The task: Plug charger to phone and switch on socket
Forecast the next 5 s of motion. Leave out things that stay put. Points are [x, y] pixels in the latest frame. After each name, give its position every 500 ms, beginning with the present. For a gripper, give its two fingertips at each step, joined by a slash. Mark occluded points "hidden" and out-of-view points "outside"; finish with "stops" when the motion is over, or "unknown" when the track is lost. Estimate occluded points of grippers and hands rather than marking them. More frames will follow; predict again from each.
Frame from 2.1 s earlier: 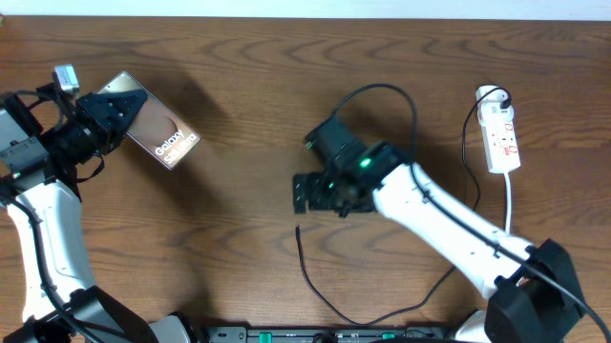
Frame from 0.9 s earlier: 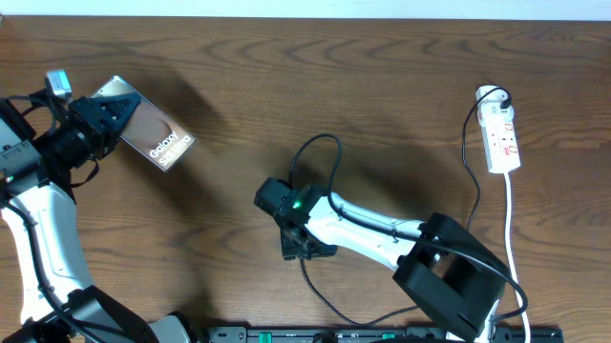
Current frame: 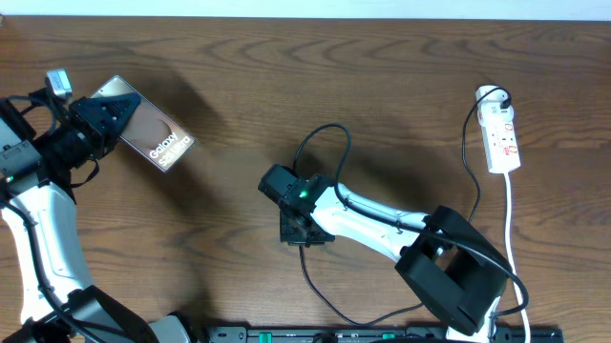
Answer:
Galaxy smartphone: [142, 123] [142, 123] [143, 124] [143, 124] [159, 123] [171, 113] [180, 100] [186, 92] [189, 91] [196, 92] [204, 94]
black charger cable: [434, 288] [434, 288] [434, 288] [409, 268] [403, 272] [395, 268] [387, 257] [381, 246] stops
robot's left gripper: [136, 99]/[136, 98] [136, 99]/[136, 98] [137, 100]/[137, 99] [137, 100]/[137, 99] [146, 98]/[146, 98] [177, 87]/[177, 87] [174, 66]/[175, 66] [188, 63]/[189, 63] [189, 62]/[189, 62] [200, 64]/[200, 63] [211, 67]/[211, 66]
robot's right gripper: [296, 237]/[306, 237] [296, 237]/[305, 237] [300, 236]/[300, 236] [259, 193]/[259, 193] [282, 169]/[282, 169] [266, 179]/[266, 179] [249, 169]/[249, 169] [246, 160]/[246, 160] stops

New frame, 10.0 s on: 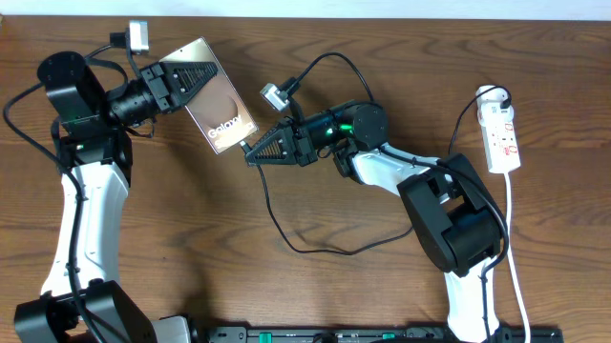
Galaxy smartphone: [209, 95] [212, 95] [212, 95] [211, 93] [209, 91] [204, 93] [198, 95] [180, 97] stops
black charger cable: [380, 243] [380, 243] [380, 243] [378, 240] [377, 239] [373, 238] [368, 237] [358, 232] stops
robot's left gripper: [215, 68]/[215, 68] [218, 68]/[218, 68] [218, 68]/[219, 68] [218, 68]/[219, 67] [216, 65]/[216, 64] [223, 70]/[223, 70] [201, 68]/[202, 68] [184, 70]/[184, 69] [183, 69]/[184, 69] [183, 69]/[183, 69] [186, 74]/[186, 74]
robot's right gripper: [249, 158]/[249, 158] [248, 161]/[248, 161] [248, 160]/[248, 160] [243, 151]/[243, 151] [242, 146]/[242, 145] [242, 137]/[238, 128] [251, 138]/[242, 117] [273, 105]/[280, 112] [306, 96]/[322, 109] [363, 79]/[389, 99] [396, 110]/[436, 128]

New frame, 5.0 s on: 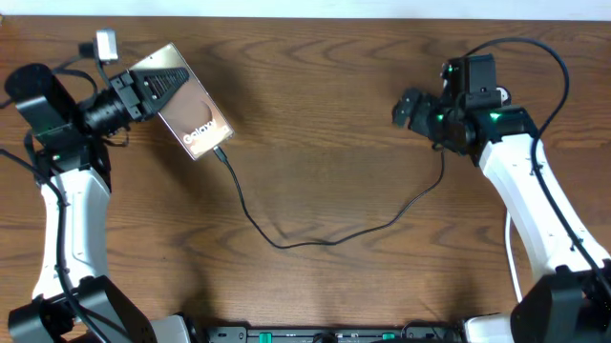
Galaxy smartphone: [182, 101] [200, 137] [207, 163] [205, 176] [204, 184] [217, 187] [221, 186] [223, 190] [225, 195] stops
black charger cable: [359, 233] [368, 261] [380, 278] [384, 281] [387, 282] [399, 286] [401, 287] [402, 288] stops
robot's left gripper: [186, 74]/[186, 74] [201, 115]/[201, 114] [204, 141]/[205, 140] [197, 157]/[198, 156] [194, 168]/[195, 167] [214, 170]/[215, 169] [214, 170]/[215, 169] [217, 179]/[218, 177] [219, 183]/[220, 182] stops
robot's right gripper: [396, 110]/[436, 128] [379, 131]/[423, 143] [369, 134]/[414, 144] stops

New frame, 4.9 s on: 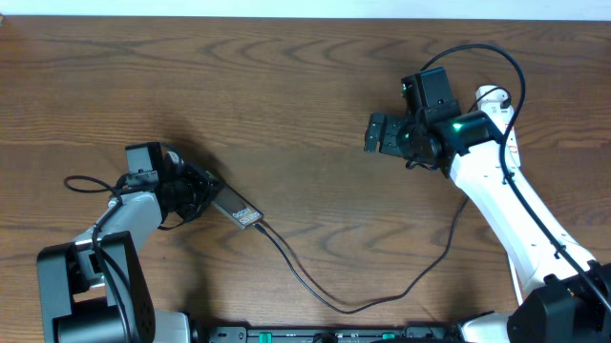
Galaxy smartphone: [226, 199] [226, 200] [226, 204] [226, 207] [230, 206] [234, 204] [237, 202] [240, 200] stops
robot's left gripper: [219, 186]/[220, 185] [220, 188]/[221, 187] [219, 192]/[220, 191] [219, 196]/[223, 188] [219, 199]/[225, 188] [218, 200]/[228, 182] [218, 201]/[229, 182] [217, 201]/[229, 179] [216, 203]/[232, 173] [214, 205]/[231, 175] [197, 179]/[221, 156]

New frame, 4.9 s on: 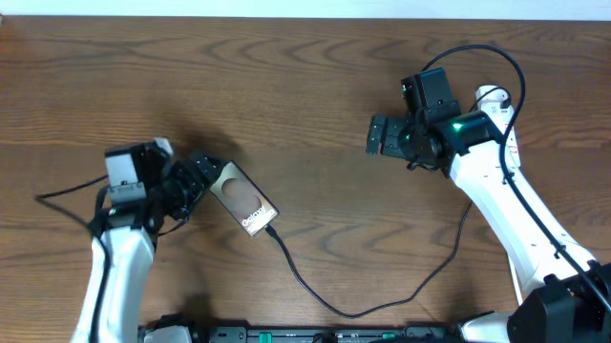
robot's left gripper: [201, 185]/[223, 160] [178, 164]/[207, 149] [162, 162]/[191, 146] [162, 163]/[191, 146] [166, 170]/[194, 151] [166, 170]/[194, 151] [166, 170]/[194, 151] [166, 170]/[194, 151] [166, 170]/[194, 151] [168, 171]/[195, 152] [170, 173]/[197, 153]
robot's right gripper: [370, 137]/[416, 146] [374, 137]/[418, 148] [501, 108]/[534, 133] [511, 125]/[544, 141] [498, 104]/[532, 111] [494, 107]/[526, 117] [476, 114]/[506, 126] [480, 120]/[510, 136] [520, 132]/[561, 152] [555, 94]/outside [557, 95]/outside

